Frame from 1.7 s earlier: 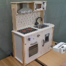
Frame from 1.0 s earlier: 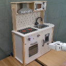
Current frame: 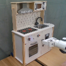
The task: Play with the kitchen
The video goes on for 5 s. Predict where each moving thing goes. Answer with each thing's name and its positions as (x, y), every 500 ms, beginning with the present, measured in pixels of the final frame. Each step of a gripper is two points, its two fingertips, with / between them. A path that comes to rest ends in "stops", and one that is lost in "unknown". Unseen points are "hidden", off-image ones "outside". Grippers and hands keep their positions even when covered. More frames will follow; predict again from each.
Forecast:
gripper: (42, 40)/(46, 38) (40, 39)/(44, 38) (37, 39)/(41, 37) (34, 39)/(38, 38) (31, 40)/(35, 38) (29, 40)/(33, 38) (27, 40)/(31, 38) (29, 39)/(29, 39) stops

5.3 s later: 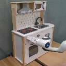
gripper: (29, 39)/(29, 39) (29, 39)/(29, 39) (29, 39)/(29, 39) (28, 38)/(29, 40) (29, 38)/(31, 42) (32, 39)/(34, 43) (33, 39)/(35, 43) (35, 39)/(37, 44) (37, 39)/(38, 45) (39, 39)/(40, 44) (38, 39)/(39, 44)

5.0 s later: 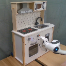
white oven door with window: (33, 50) (33, 50) (33, 50) (33, 51) (34, 51) (34, 51) (35, 52) (35, 53) (36, 53) (37, 53) (37, 53)
gripper: (38, 39)/(39, 44) (36, 40)/(37, 45) (35, 40)/(35, 45) (36, 40)/(36, 45) (36, 43)/(36, 43) (37, 43)/(37, 43) (38, 43)/(38, 43) (39, 44)/(39, 44) (40, 45)/(40, 45) (40, 46)/(40, 46) (41, 43)/(41, 48)

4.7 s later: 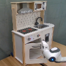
gripper: (41, 46)/(41, 46) (41, 43)/(41, 49) (43, 42)/(42, 47) (44, 38)/(44, 43) (46, 34)/(45, 40) (46, 32)/(46, 38) (46, 30)/(47, 35) (47, 27)/(48, 33) (47, 26)/(49, 31) (47, 25)/(50, 30) (47, 25)/(51, 29)

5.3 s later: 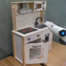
gripper: (47, 25)/(52, 29) (48, 25)/(52, 29) (48, 27)/(53, 30) (47, 29)/(53, 31) (47, 31)/(53, 33) (46, 33)/(52, 35) (45, 35)/(50, 36) (43, 36)/(49, 37) (41, 37)/(47, 37) (40, 39)/(46, 39) (40, 40)/(45, 40)

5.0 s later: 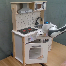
white oven door with window: (37, 53) (37, 53) (37, 53) (37, 53) (37, 53) (37, 53) (37, 54) (37, 55) (37, 56) stops
gripper: (40, 40)/(45, 40) (41, 41)/(44, 41) (43, 41)/(43, 41) (43, 42)/(43, 42) (42, 43)/(42, 43) (42, 45)/(42, 45) (41, 46)/(41, 46) (41, 48)/(41, 48) (41, 50)/(41, 50) (40, 48)/(40, 48) (38, 47)/(43, 48)

